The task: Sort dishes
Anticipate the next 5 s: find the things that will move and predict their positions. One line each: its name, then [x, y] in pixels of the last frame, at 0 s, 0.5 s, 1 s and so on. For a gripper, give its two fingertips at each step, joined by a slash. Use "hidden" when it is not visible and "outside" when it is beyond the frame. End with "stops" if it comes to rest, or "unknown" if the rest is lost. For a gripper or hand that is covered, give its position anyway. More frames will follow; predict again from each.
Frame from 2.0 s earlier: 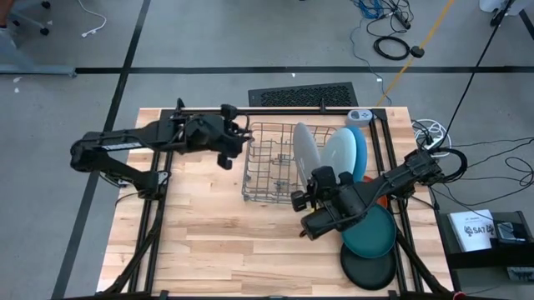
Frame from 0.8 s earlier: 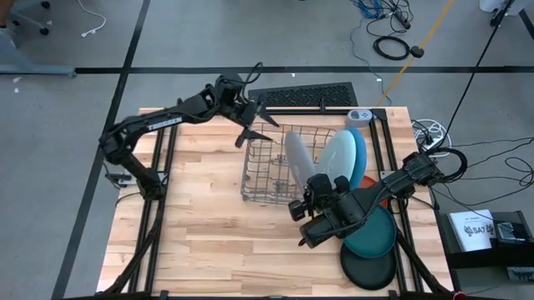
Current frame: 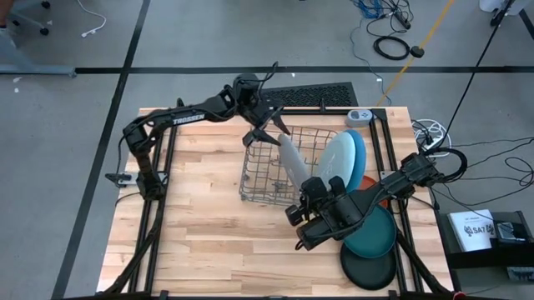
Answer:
grey plate: [295, 166] [297, 168] [298, 169] [300, 171] [301, 174] [301, 177] [300, 177] [302, 176] [310, 175] [315, 174] [318, 172]
robot's left gripper: [288, 136]/[280, 146] [284, 143]/[282, 144] [280, 146]/[279, 146] [277, 147]/[277, 148] [277, 148]/[276, 148] [277, 148]/[276, 149] [276, 149]/[276, 149] [292, 135]/[284, 143] [278, 94]/[268, 108] [253, 77]/[241, 93] [252, 77]/[240, 93]
robot's right gripper: [300, 189]/[300, 189] [301, 190]/[301, 189] [299, 195]/[305, 190] [306, 201]/[314, 192] [314, 212]/[321, 202] [316, 218]/[323, 207] [320, 214]/[320, 213] [317, 219]/[317, 219] [313, 213]/[313, 213] [310, 209]/[310, 209] [311, 206]/[311, 206]

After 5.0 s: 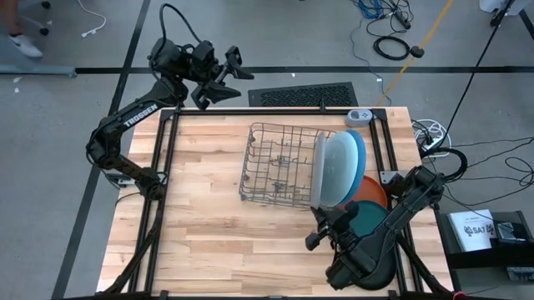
robot's left gripper: [252, 77]/[240, 93] [254, 79]/[242, 94] [256, 83]/[245, 98] [256, 83]/[245, 98] [257, 88]/[245, 102] [260, 96]/[249, 110] [263, 109]/[255, 123] [267, 133]/[256, 149] [264, 181]/[254, 199] [298, 242]/[290, 257] [306, 234]/[305, 242]
robot's right gripper: [311, 206]/[311, 206] [304, 210]/[304, 210] [303, 204]/[304, 204] [309, 200]/[310, 200] [307, 203]/[313, 200] [304, 206]/[313, 200] [302, 208]/[309, 201] [299, 208]/[304, 201] [321, 195]/[321, 195] [331, 192]/[331, 192] [330, 230]/[330, 230]

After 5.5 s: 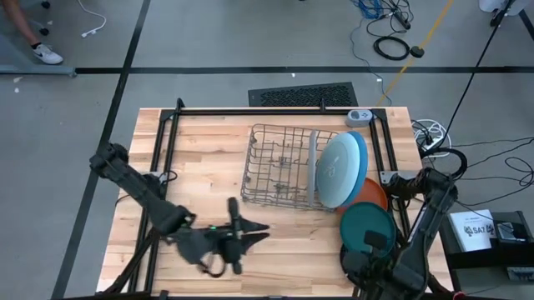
grey plate: [312, 168] [312, 168] [312, 168] [312, 168] [312, 168] [312, 168] [312, 168] [312, 168] [316, 168] [329, 170] [331, 170]
dark teal plate: [368, 230] [368, 230] [368, 230] [360, 236] [351, 242] [343, 247] [301, 215] [272, 184] [293, 170] [312, 176] [291, 184]
robot's left gripper: [270, 229]/[270, 235] [228, 231]/[229, 238] [214, 221]/[216, 227] [214, 221]/[216, 227] [214, 221]/[216, 227] [214, 221]/[216, 227] [212, 221]/[214, 227] [191, 229]/[191, 236] [192, 225]/[193, 232] [197, 218]/[199, 225] [203, 216]/[204, 223]
robot's right gripper: [356, 264]/[356, 264] [353, 262]/[357, 253] [349, 253]/[354, 243] [349, 250]/[350, 248] [351, 251]/[352, 251] [341, 276]/[341, 276] [282, 261]/[282, 261] [262, 210]/[262, 210] [275, 187]/[275, 187] [301, 197]/[301, 197] [285, 210]/[285, 210]

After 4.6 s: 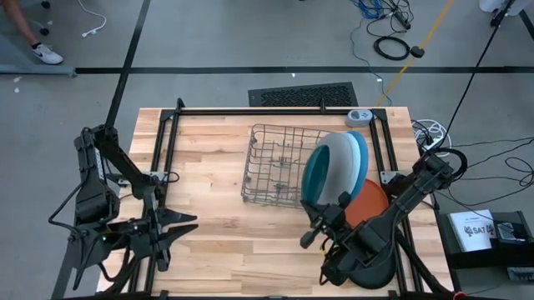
dark teal plate: [315, 178] [285, 186] [295, 182] [305, 178] [311, 175] [301, 176] [296, 178] [298, 179] [294, 174] [290, 167] [288, 163]
robot's left gripper: [197, 218]/[199, 225] [212, 217]/[213, 224] [252, 185]/[252, 191] [275, 150]/[272, 165] [288, 134]/[282, 149] [282, 151]/[272, 163] [282, 172]/[271, 181] [273, 180]/[272, 181] [269, 182]/[269, 182] [259, 173]/[259, 173] [260, 174]/[260, 174]
robot's right gripper: [301, 199]/[301, 199] [279, 214]/[279, 214] [277, 218]/[277, 218] [295, 213]/[295, 213] [308, 203]/[308, 203] [300, 204]/[300, 204] [293, 209]/[293, 209] [292, 208]/[292, 208] [293, 220]/[294, 212] [303, 217]/[305, 206] [289, 198]/[291, 191]

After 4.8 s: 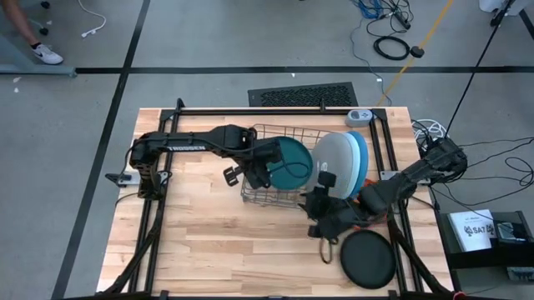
grey plate: [330, 169] [331, 169] [331, 169] [331, 169] [330, 169] [330, 167] [331, 162] [331, 160] [331, 159] stops
pale mint plate: [339, 170] [339, 170] [339, 170] [339, 170] [339, 170] [340, 168] [342, 163] [343, 161] stops
blue plate: [347, 168] [347, 168] [347, 168] [347, 168] [347, 168] [348, 166] [350, 162] [351, 159] stops
robot's left gripper: [259, 173]/[259, 173] [260, 174]/[260, 174] [264, 175]/[264, 175] [275, 160]/[269, 168] [255, 134]/[252, 149] [227, 129]/[226, 146] [236, 136]/[235, 153] stops
robot's right gripper: [297, 202]/[299, 194] [286, 196]/[287, 189] [285, 192]/[285, 191] [285, 192]/[285, 191] [273, 188]/[273, 188] [271, 185]/[271, 185] [285, 177]/[285, 177] [286, 175]/[286, 175] [288, 175]/[289, 174] [287, 173]/[287, 173] [299, 172]/[299, 172]

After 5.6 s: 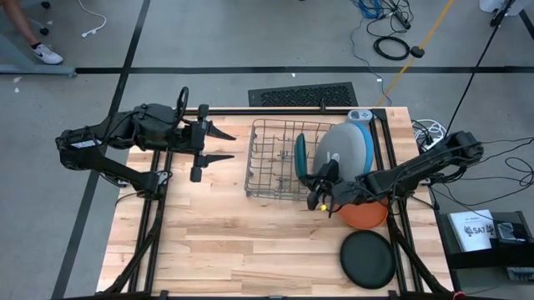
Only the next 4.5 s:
robot's left gripper: [237, 138]/[235, 155] [261, 158]/[258, 172] [292, 160]/[290, 173] [299, 159]/[297, 171] stops
robot's right gripper: [299, 177]/[300, 176] [299, 177]/[300, 175] [299, 177]/[300, 175] [298, 178]/[300, 175] [294, 180]/[300, 170] [294, 179]/[300, 168] [295, 178]/[301, 165] [297, 172]/[306, 157] stops

